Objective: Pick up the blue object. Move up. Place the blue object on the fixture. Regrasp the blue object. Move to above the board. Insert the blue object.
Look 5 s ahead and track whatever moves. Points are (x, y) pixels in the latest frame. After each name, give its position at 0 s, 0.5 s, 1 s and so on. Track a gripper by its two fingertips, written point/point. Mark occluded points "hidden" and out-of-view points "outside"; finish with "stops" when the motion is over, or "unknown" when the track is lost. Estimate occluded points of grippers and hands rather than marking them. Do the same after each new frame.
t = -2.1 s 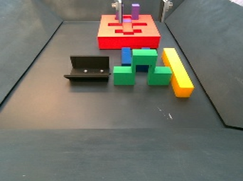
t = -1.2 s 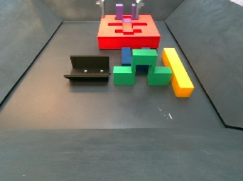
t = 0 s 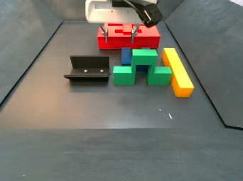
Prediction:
blue U-shaped block: (136, 59) (136, 59) (136, 59) (136, 59) (137, 59) (138, 59) (139, 55) (139, 50) (138, 45) (132, 38) (112, 20)
gripper: (107, 41)/(130, 42) (112, 47)/(135, 48) (114, 50)/(136, 51) (114, 51)/(136, 52) (119, 51)/(133, 52) (121, 51)/(131, 51) (120, 50)/(130, 50) (120, 50)/(130, 50) (120, 37)/(131, 38) (115, 29)/(126, 30) (94, 7)/(106, 8)

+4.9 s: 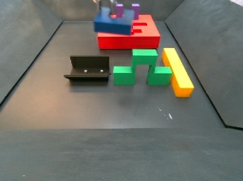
blue U-shaped block: (114, 22) (103, 12) (101, 11) (92, 10) (86, 8) (84, 24) (79, 41) (77, 53) (84, 57) (86, 58) (86, 59)
gripper: (98, 11)/(110, 13) outside/(98, 0) (83, 0)/outside outside outside (59, 9)/(74, 8) (55, 27)/(70, 27) (55, 40)/(68, 39) (63, 44)/(76, 44) (66, 46)/(79, 46) (58, 45)/(85, 45)

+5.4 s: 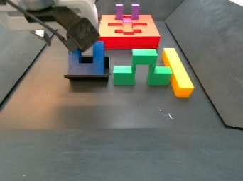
blue U-shaped block: (86, 59) (86, 59) (86, 59) (86, 59) (86, 59) (86, 59) (86, 59) (86, 59) (86, 59) (83, 59) (81, 57)
gripper: (49, 42)/(78, 41) (54, 43)/(82, 41) (56, 26)/(85, 27) (52, 19)/(80, 22) (50, 16)/(79, 18) (50, 31)/(78, 32) (53, 35)/(81, 36) (55, 43)/(83, 44) (56, 50)/(84, 50) (64, 51)/(76, 51) (64, 50)/(76, 50)

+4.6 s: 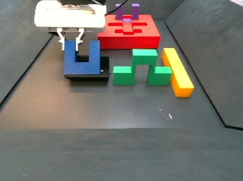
blue U-shaped block: (82, 59) (81, 57) (80, 55) (79, 54) (66, 1) hidden hidden hidden hidden hidden (131, 5)
gripper: (64, 51)/(76, 51) (63, 49)/(76, 49) (64, 49)/(77, 49) (60, 42)/(73, 42) outside outside outside outside outside outside outside

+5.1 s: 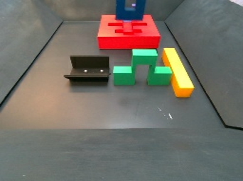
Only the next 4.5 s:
blue U-shaped block: (131, 5) (132, 10) (130, 13) (127, 17) (130, 20) (128, 19) (127, 19) (130, 20) (130, 22) (129, 26)
gripper: outside outside (113, 2)/(124, 3) (111, 11)/(121, 12) (115, 11)/(126, 12) (110, 10)/(121, 11) (113, 10)/(123, 12) (114, 11)/(124, 12) (115, 12)/(125, 13) (114, 22)/(123, 23)

